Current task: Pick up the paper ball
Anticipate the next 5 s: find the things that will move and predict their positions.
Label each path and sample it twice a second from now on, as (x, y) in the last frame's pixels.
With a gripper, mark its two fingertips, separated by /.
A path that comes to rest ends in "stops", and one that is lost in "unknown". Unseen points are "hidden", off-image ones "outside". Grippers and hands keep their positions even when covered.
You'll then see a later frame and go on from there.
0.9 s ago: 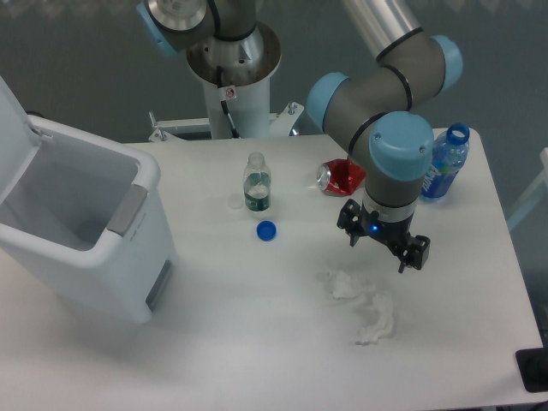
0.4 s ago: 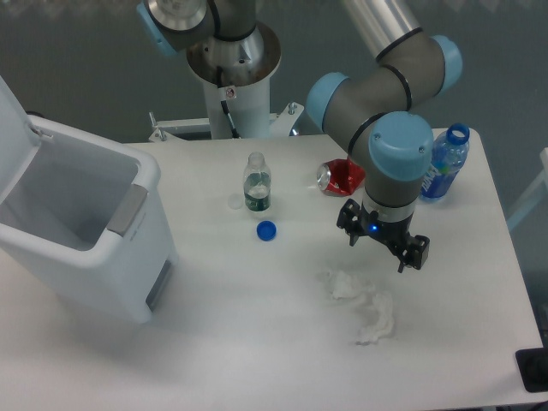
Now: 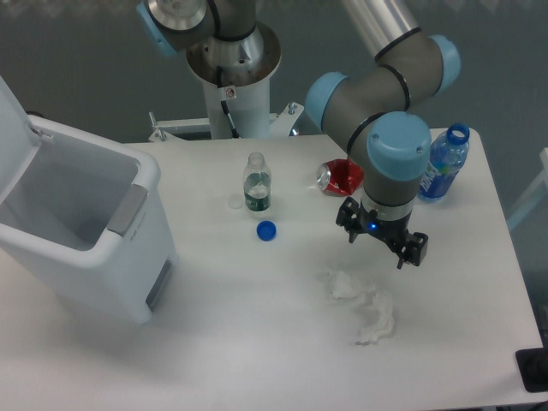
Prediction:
gripper: (399, 265)/(355, 241) (389, 257)/(345, 236) (394, 241)/(346, 238) (372, 239)/(329, 251) (360, 253)/(319, 266) (358, 261)/(320, 275) (344, 274)/(332, 279) (339, 276)/(339, 276) (338, 264)/(338, 264) (334, 260)/(334, 260) (366, 261)/(366, 261)

